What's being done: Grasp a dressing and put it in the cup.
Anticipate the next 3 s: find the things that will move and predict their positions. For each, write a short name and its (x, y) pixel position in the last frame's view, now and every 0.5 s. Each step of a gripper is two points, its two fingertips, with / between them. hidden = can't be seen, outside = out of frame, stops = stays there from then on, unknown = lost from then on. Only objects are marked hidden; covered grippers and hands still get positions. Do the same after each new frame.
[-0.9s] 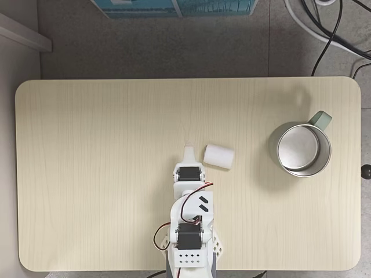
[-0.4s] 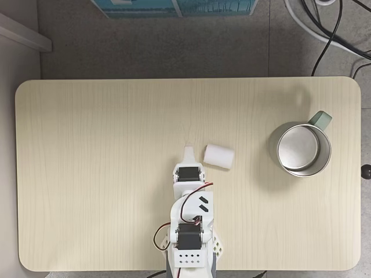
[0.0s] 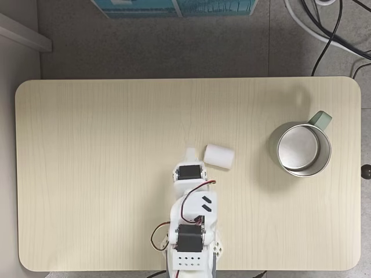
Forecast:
white robot gripper: (191, 144)/(191, 149) (211, 136)/(210, 160) (214, 142)/(212, 166) (217, 147)/(214, 169) (219, 150)/(216, 166) (225, 151)/(223, 166) (269, 148)/(265, 163)

